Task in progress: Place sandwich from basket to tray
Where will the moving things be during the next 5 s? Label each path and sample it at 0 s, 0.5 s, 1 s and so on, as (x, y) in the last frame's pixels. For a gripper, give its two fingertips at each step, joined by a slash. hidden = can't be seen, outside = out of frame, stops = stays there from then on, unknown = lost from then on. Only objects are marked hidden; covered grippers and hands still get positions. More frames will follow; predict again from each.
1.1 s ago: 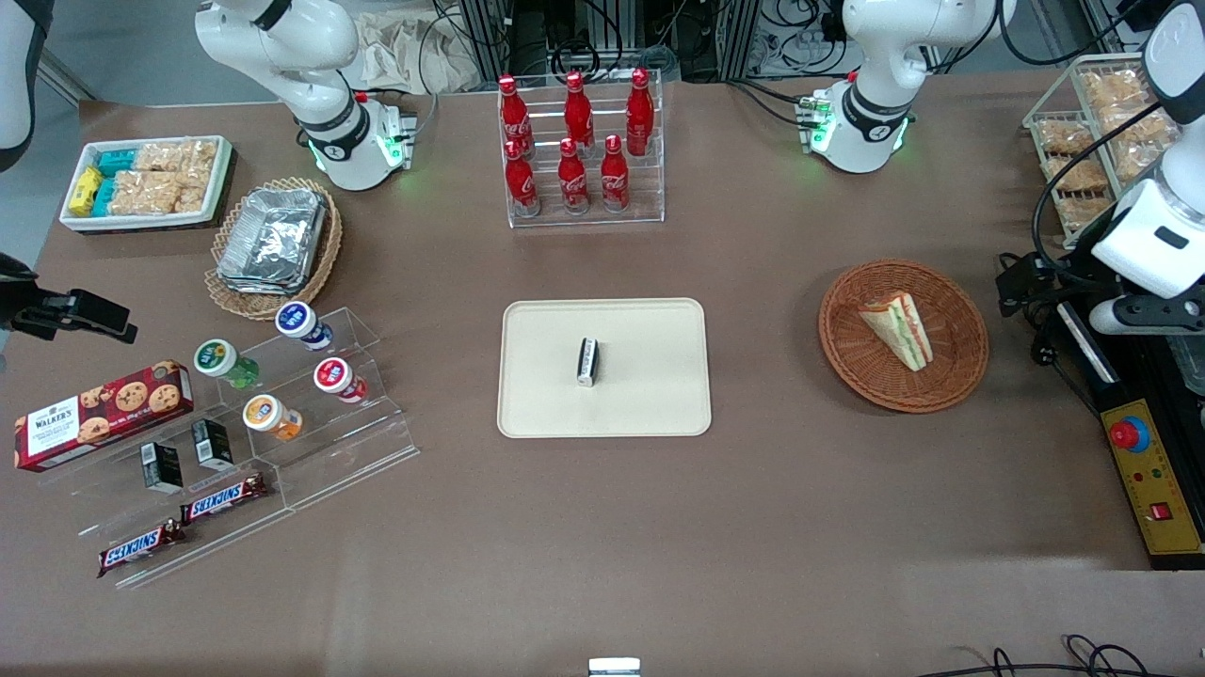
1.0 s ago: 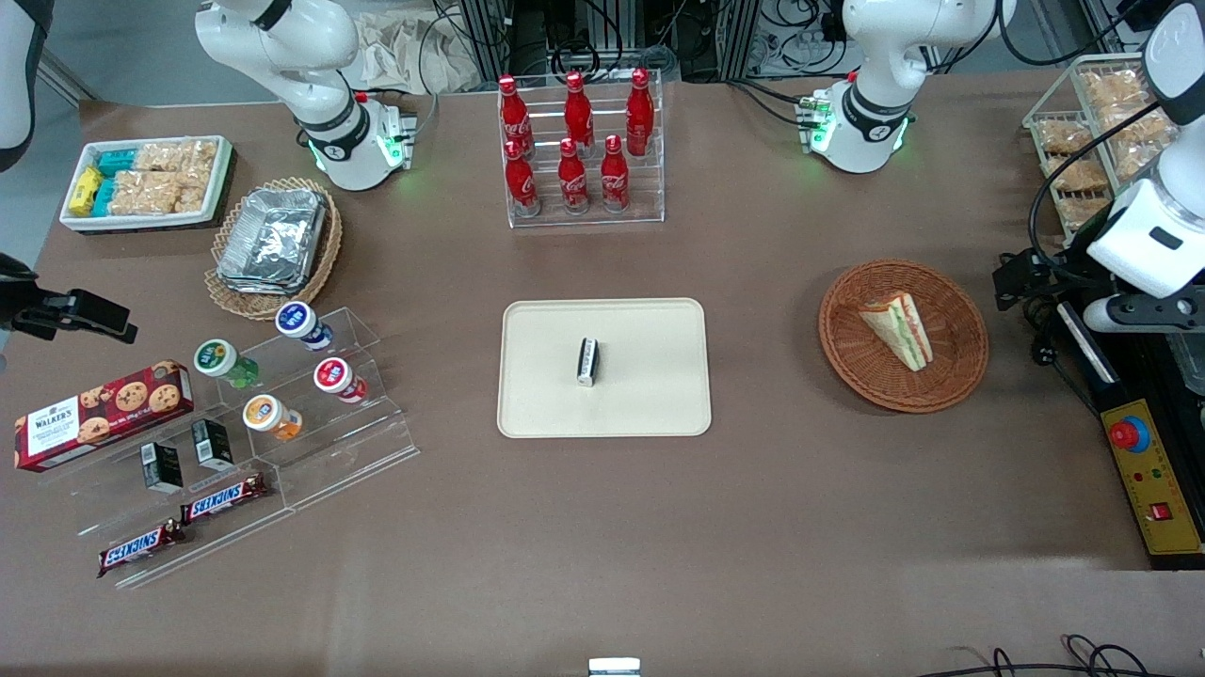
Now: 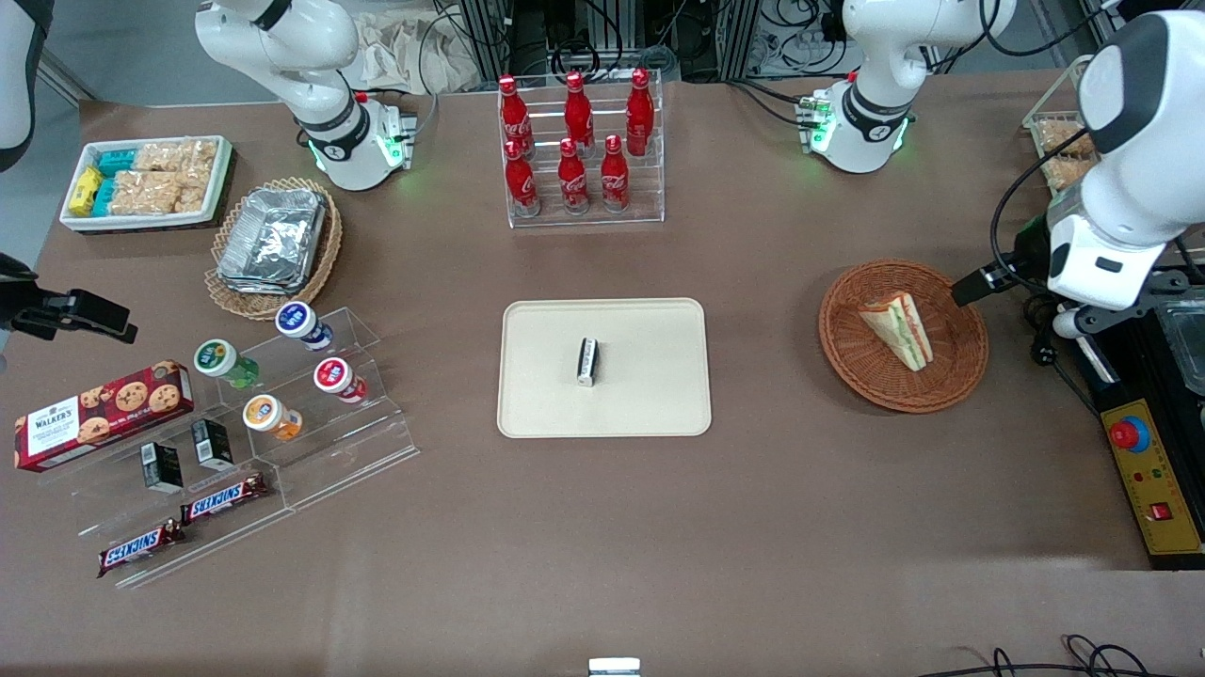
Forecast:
triangular sandwich: (900, 329) (900, 329) (900, 329) (900, 329) (900, 329) (903, 328) (923, 319) (935, 290) (827, 299) (715, 330) (690, 352)
gripper: (958, 302)/(1015, 275) (926, 305)/(968, 274) (908, 315)/(942, 286) (893, 328)/(926, 301) (885, 331)/(917, 306) (886, 330)/(901, 319) (914, 313)/(925, 307) (937, 266)/(953, 261) (791, 268)/(808, 264) (687, 308)/(702, 306) (666, 348)/(679, 346)

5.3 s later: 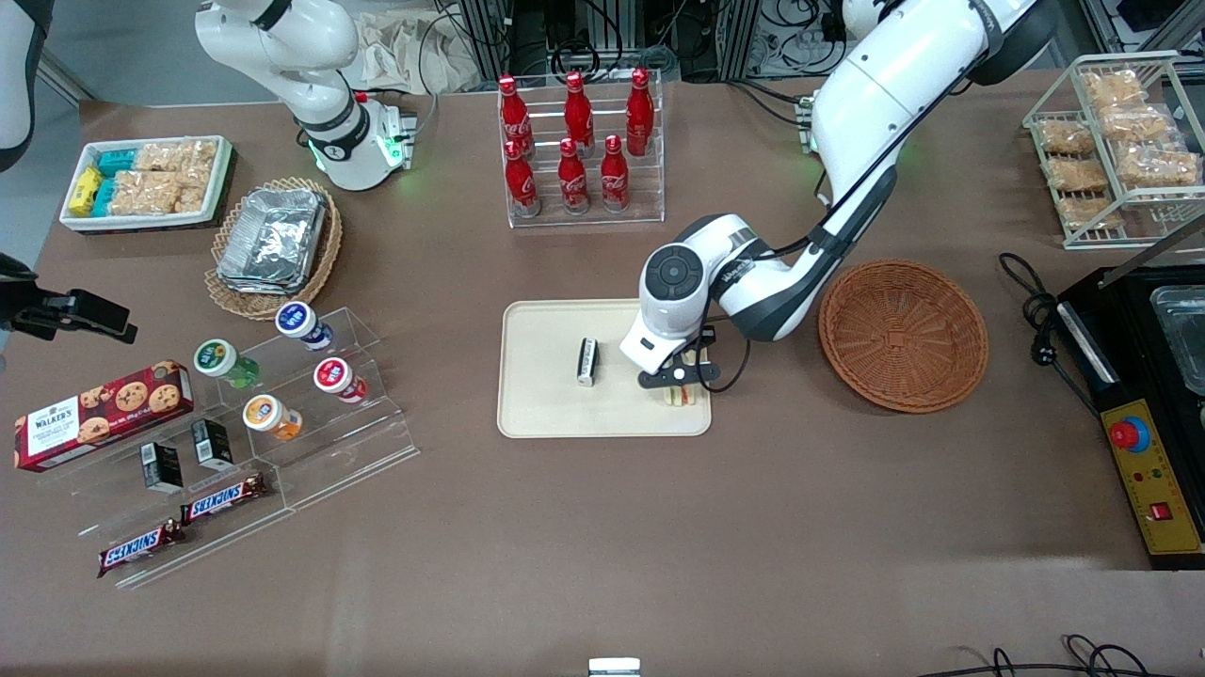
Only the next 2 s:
gripper: (667, 354)/(679, 353) (652, 359)/(692, 355) (665, 362)/(721, 349) (764, 349)/(826, 323) (930, 280)/(1010, 268)

